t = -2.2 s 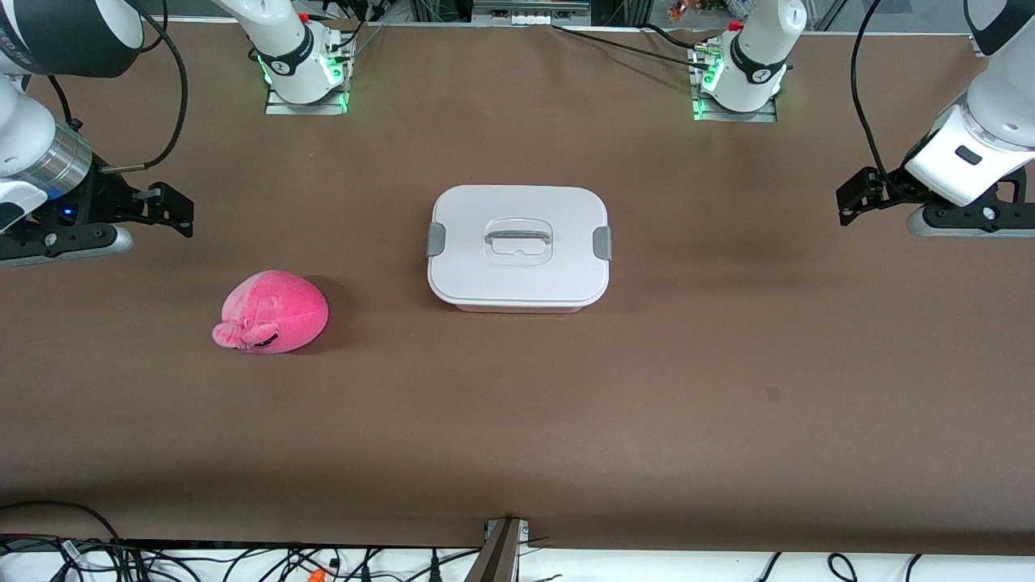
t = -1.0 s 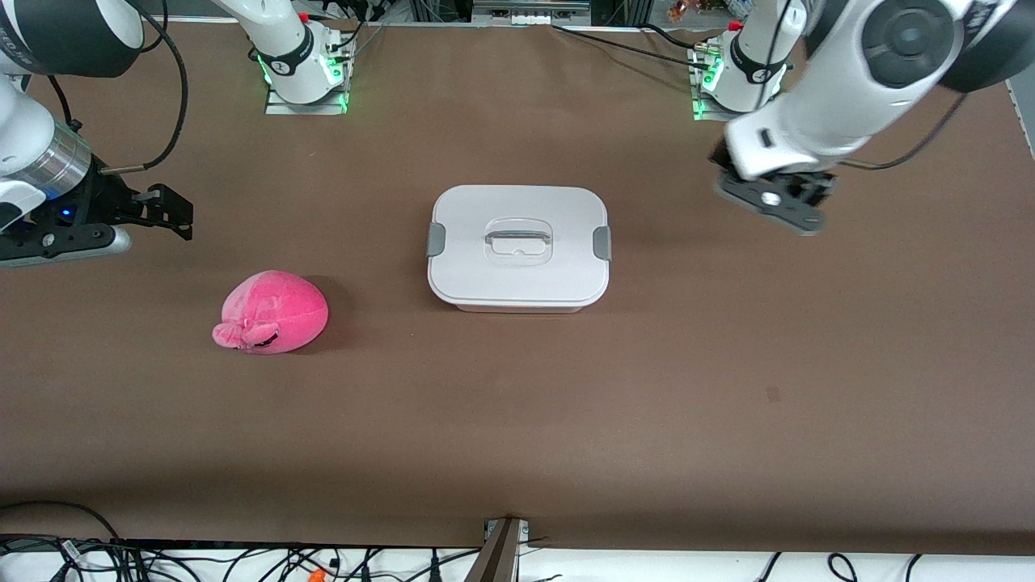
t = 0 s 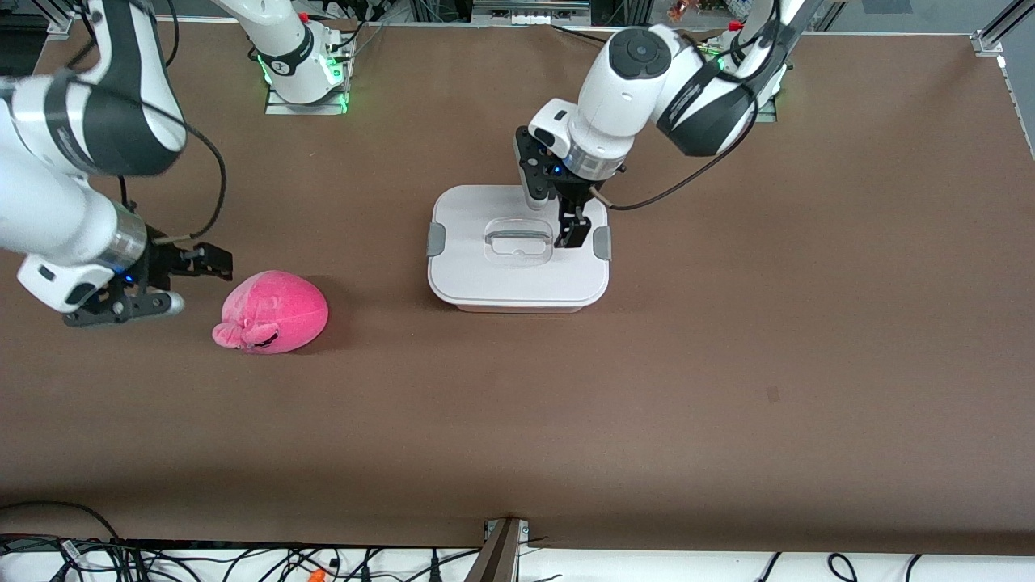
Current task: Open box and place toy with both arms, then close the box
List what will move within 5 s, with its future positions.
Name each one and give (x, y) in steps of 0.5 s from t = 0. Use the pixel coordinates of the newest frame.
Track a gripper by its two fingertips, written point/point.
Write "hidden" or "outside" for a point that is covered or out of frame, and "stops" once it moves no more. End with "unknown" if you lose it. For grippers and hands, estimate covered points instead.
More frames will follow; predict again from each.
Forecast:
pink plush toy: (272, 312) (272, 312) (272, 312) (273, 312) (273, 309) (294, 299) (387, 265) (459, 239) (481, 250) (490, 257) (503, 259)
white box lid with grey handle: (519, 246) (519, 246) (519, 246) (519, 246) (548, 228) (601, 215) (722, 232) (820, 251) (867, 257) stops
robot's left gripper: (547, 202)/(559, 246) (533, 221)/(542, 261) (525, 230)/(529, 253) (526, 240)/(526, 243) (529, 235)/(530, 238) (592, 197)/(593, 201) (723, 228)/(724, 233) (823, 252)/(823, 256) (872, 258)/(873, 263) stops
robot's right gripper: (170, 285)/(227, 277) (212, 311)/(262, 303) (232, 315)/(273, 308) (250, 313)/(258, 311) (248, 311)/(252, 309) (268, 296)/(270, 291) (381, 252)/(382, 248) (464, 216)/(465, 212) (485, 239)/(485, 235) (492, 258)/(492, 253) (515, 272)/(526, 240)

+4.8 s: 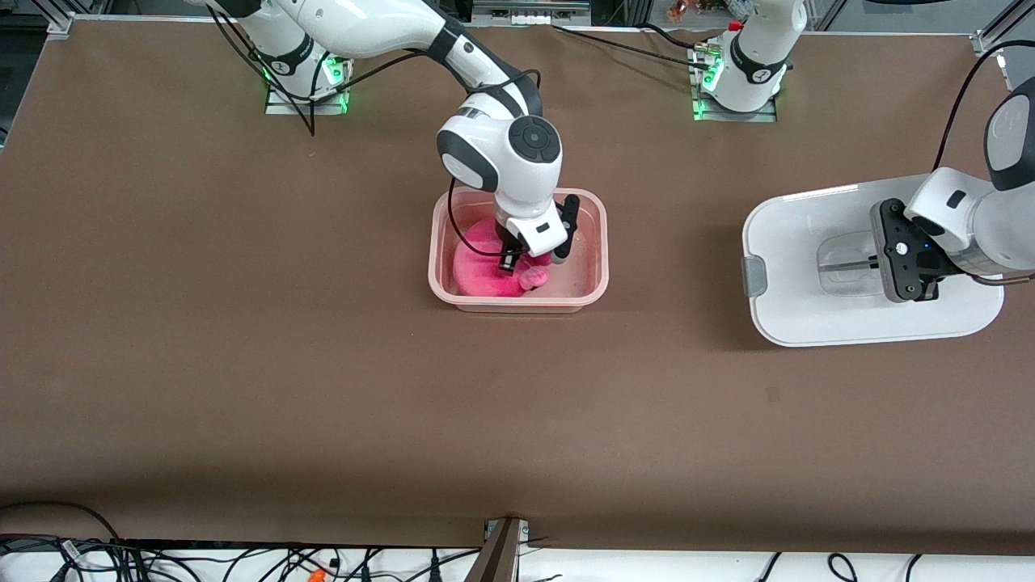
pink plush toy: (498, 259) (510, 260) (519, 264) (519, 264) hidden hidden hidden hidden hidden hidden hidden
white box lid with grey handle: (873, 259) (864, 260) (784, 261) (651, 262) (578, 259) (553, 253) (528, 248) (518, 245) stops
robot's left gripper: (878, 262)/(878, 266) (867, 261)/(868, 266) (812, 256)/(812, 261) (647, 248)/(646, 252) (546, 248)/(545, 251) (525, 238)/(525, 241) stops
robot's right gripper: (507, 271)/(513, 250) (513, 275)/(528, 237) (396, 301)/(438, 263) (242, 291)/(305, 262) (185, 231)/(251, 214) (128, 213)/(194, 205) (127, 195)/(192, 194) (101, 185)/(171, 183) (106, 194)/(175, 192) (103, 194)/(173, 192) (117, 189)/(187, 186)

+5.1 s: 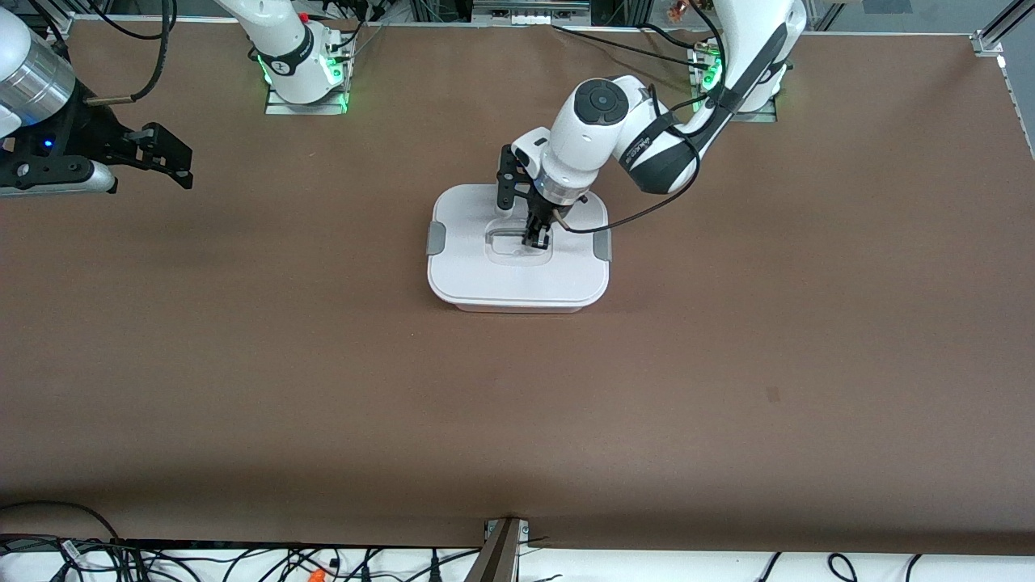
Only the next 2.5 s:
robot's left gripper: (527, 238)/(527, 243) (538, 218)/(538, 253) (607, 185)/(623, 235) (712, 186)/(754, 230) (829, 192)/(893, 224) (848, 235)/(917, 245)

